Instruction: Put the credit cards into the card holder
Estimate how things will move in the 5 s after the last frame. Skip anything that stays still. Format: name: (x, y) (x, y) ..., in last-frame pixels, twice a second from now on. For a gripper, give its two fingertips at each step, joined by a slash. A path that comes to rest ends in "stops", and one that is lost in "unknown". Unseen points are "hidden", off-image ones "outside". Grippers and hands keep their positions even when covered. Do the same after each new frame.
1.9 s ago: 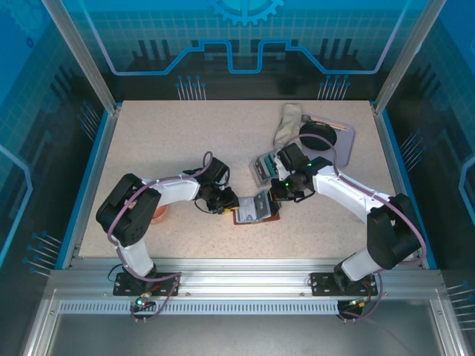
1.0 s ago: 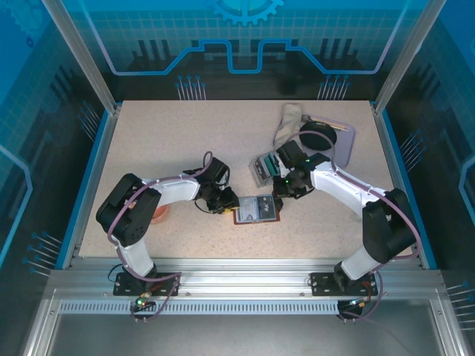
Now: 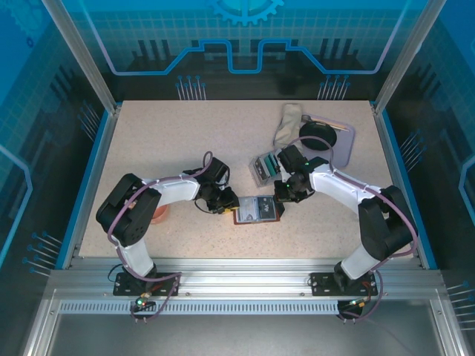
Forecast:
black credit card: (279, 206) (278, 206) (276, 205) (267, 202) (260, 203) stops
robot's right gripper: (281, 199)/(281, 199) (281, 200)/(281, 200) (278, 200)/(278, 200) (270, 198)/(270, 198) (263, 198)/(263, 198) (260, 201)/(260, 201) (264, 204)/(264, 204) stops

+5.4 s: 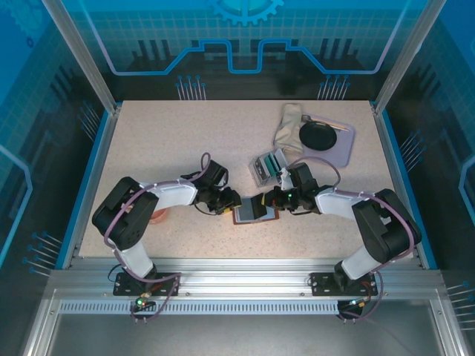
brown card holder: (255, 209) (257, 208) (258, 209) (257, 209) (257, 211) (257, 211) (258, 211) (263, 212) stops
black credit card: (259, 206) (258, 206) (257, 207) (254, 208) (251, 209) (248, 210) (249, 210) (254, 210) (258, 211) (256, 211) (254, 211)
robot's right gripper: (264, 202)/(264, 202) (262, 203)/(262, 203) (262, 204)/(262, 204) (257, 204)/(257, 204) (256, 205)/(258, 206) (253, 207)/(254, 207) (259, 208)/(261, 209) (275, 211)/(277, 211) (268, 203)/(270, 203) (257, 211)/(258, 211) (274, 175)/(281, 175)

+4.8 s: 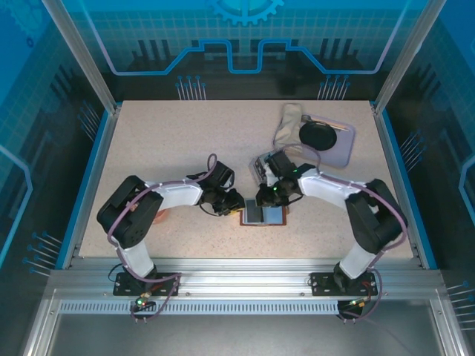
black VIP credit card: (263, 170) (263, 170) (263, 170) (263, 170) (263, 170) (265, 170) (267, 169) (269, 169) (271, 168) (273, 167) (276, 165)
clear box of cards: (269, 168) (269, 168) (269, 168) (269, 168) (269, 168) (272, 167) (275, 166) (277, 165) (279, 164) (282, 162) (286, 160)
robot's left gripper: (238, 210)/(243, 208) (241, 185)/(249, 181) (235, 180)/(245, 173) (231, 185)/(240, 178) stops
robot's right gripper: (259, 204)/(261, 204) (276, 152)/(286, 151) (257, 167)/(266, 164) (259, 169)/(267, 165) (261, 168)/(269, 163) (264, 165)/(267, 163) (264, 164)/(267, 162) (269, 163)/(273, 160) (271, 162)/(276, 159) (274, 160)/(275, 159) (274, 158)/(274, 158)

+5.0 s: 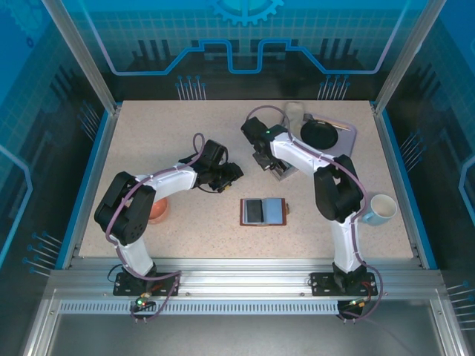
black VIP credit card: (276, 165) (265, 155) (267, 154) (264, 153) (264, 158) (265, 160) (265, 162) (264, 165) (259, 194) (258, 205) (261, 210)
robot's left gripper: (230, 184)/(240, 177) (235, 180)/(245, 171) (255, 160)/(261, 150) (261, 153)/(262, 151) (260, 158)/(261, 156) (260, 159)/(260, 159) (259, 163)/(259, 161) (258, 164)/(258, 164) (253, 197)/(253, 197) (254, 205)/(254, 205) (256, 208)/(257, 208)
robot's right gripper: (274, 158)/(274, 158) (276, 153)/(276, 153) (272, 153)/(272, 153) (271, 151)/(271, 151) (271, 157)/(271, 157) (271, 159)/(271, 159) (271, 160)/(271, 160) (273, 165)/(275, 168) (275, 199)/(289, 202) (278, 210)/(291, 211) (280, 212)/(287, 213)

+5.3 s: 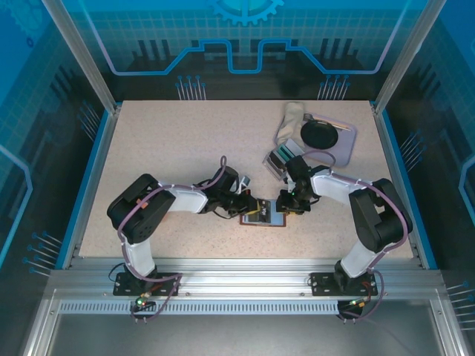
black VIP credit card: (263, 211) (265, 211) (268, 212) (270, 213) (272, 212) stops
robot's left gripper: (258, 210)/(258, 210) (260, 210)/(260, 210) (263, 212)/(266, 211) (264, 211)/(264, 211) (267, 212)/(268, 211) (259, 210)/(268, 208) (234, 204)/(247, 199) (237, 210)/(250, 204) (242, 208)/(252, 203) (254, 199)/(255, 198) (251, 201)/(252, 201)

